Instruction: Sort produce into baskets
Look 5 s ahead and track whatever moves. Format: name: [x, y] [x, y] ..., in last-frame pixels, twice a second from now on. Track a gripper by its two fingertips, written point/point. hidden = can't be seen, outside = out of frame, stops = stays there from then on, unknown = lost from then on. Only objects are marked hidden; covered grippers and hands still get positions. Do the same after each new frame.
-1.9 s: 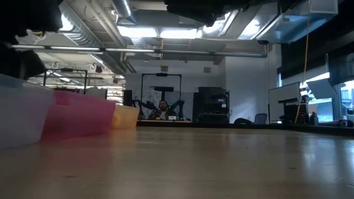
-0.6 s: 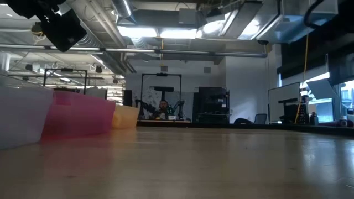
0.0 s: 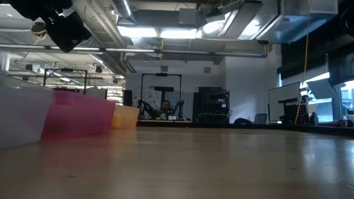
yellow fruit: hidden hidden hidden [299, 81] [236, 51] [192, 24] hidden hidden hidden hidden hidden
robot's left gripper: [87, 35]/[68, 6] [92, 37]/[74, 10] [93, 37]/[76, 11] [126, 19]/outside [141, 22]/[138, 3] [161, 23]/[161, 7] [165, 5]/outside outside outside outside outside
robot's right gripper: outside outside outside [302, 82]/[298, 81] [216, 50]/[217, 50] [186, 11]/[190, 15] outside outside outside outside outside

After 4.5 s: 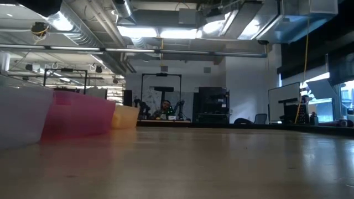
yellow fruit: hidden hidden hidden [142, 52] [100, 77] [90, 88] hidden hidden hidden hidden hidden
robot's left gripper: outside outside [156, 27]/[163, 27] [138, 53]/[144, 55] [95, 77]/[101, 79] [84, 87]/[92, 90] [82, 87]/[93, 91] [105, 84]/[115, 85] [110, 81]/[119, 80] [116, 78]/[123, 77] [115, 78]/[123, 78]
robot's right gripper: outside outside [235, 45]/[240, 49] [244, 74]/[249, 70] [243, 83]/[247, 76] [242, 85]/[246, 78] [242, 85]/[246, 78] [251, 86]/[253, 80] outside outside outside

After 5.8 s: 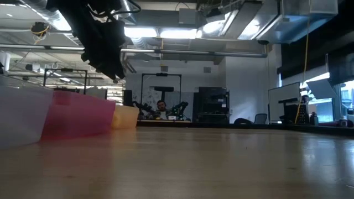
yellow lemon: hidden hidden [275, 54] [241, 28] [207, 3] [204, 5] [202, 7] [171, 18] [133, 31] [100, 58] [87, 81]
robot's left gripper: [115, 79]/[123, 78] [131, 67]/[137, 63] [153, 45]/[157, 31] [165, 38]/[169, 13] [188, 18]/outside [206, 13]/outside [207, 7]/outside [190, 20]/[193, 4] [139, 35]/[145, 28] [100, 59]/[108, 60] [86, 83]/[96, 86]
robot's right gripper: outside outside [253, 49]/[253, 47] [215, 15]/[216, 14] outside outside outside outside [235, 22]/[237, 24] [230, 31]/[232, 35] [230, 31]/[232, 35]

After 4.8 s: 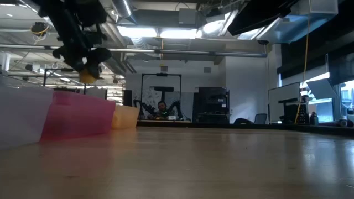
yellow lemon: [88, 75] [84, 92] hidden hidden hidden hidden hidden hidden hidden hidden hidden
tan onion: hidden hidden hidden hidden hidden hidden hidden hidden hidden [278, 60] [255, 55]
robot's left gripper: [89, 75]/[98, 77] [83, 92]/[92, 96] [82, 92]/[93, 99] [104, 80]/[114, 81] [107, 79]/[117, 80] [107, 79]/[116, 80] [107, 79]/[116, 80] [110, 77]/[119, 78] [110, 77]/[120, 78] [140, 66]/[147, 57] [166, 49]/[170, 33]
robot's right gripper: [230, 31]/[232, 35] [230, 31]/[232, 35] [231, 33]/[233, 36] [327, 58]/[304, 77] outside outside outside outside outside [282, 73]/[277, 66] [251, 59]/[250, 52]

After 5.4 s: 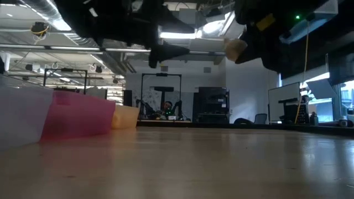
tan onion: [236, 50] [233, 51] [229, 49] [228, 49] [227, 49] [212, 41] [129, 22] hidden hidden hidden hidden
robot's left gripper: [188, 50]/[193, 31] [213, 49]/[218, 30] [217, 49]/[223, 34] [221, 40]/[223, 35] [222, 39]/[222, 38] [210, 28]/[210, 27] [152, 5]/[151, 4] [69, 8]/[67, 5] [25, 73]/[22, 72] [16, 88]/[11, 87] [25, 83]/[5, 74]
robot's right gripper: [238, 60]/[236, 53] [235, 62]/[233, 54] [230, 59]/[228, 51] [230, 58]/[227, 50] [230, 62]/[227, 51] [257, 77]/[251, 66] [283, 101]/[276, 92] [282, 107]/[276, 97] [278, 105]/[272, 95] stops

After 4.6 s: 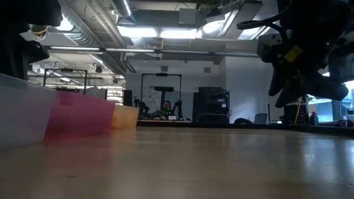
robot's left gripper: [18, 89]/[10, 87] [28, 74]/[8, 62] [79, 42]/[66, 30] [96, 40]/[85, 30] [100, 41]/[89, 32] [102, 41]/[92, 33] [102, 41]/[92, 32] [102, 40]/[92, 31] [106, 36]/[96, 25] [124, 33]/[119, 23] [155, 31]/[155, 15]
robot's right gripper: [278, 105]/[272, 96] [277, 105]/[271, 96] [304, 114]/[295, 107] outside outside outside outside outside outside [296, 53]/[296, 53] outside

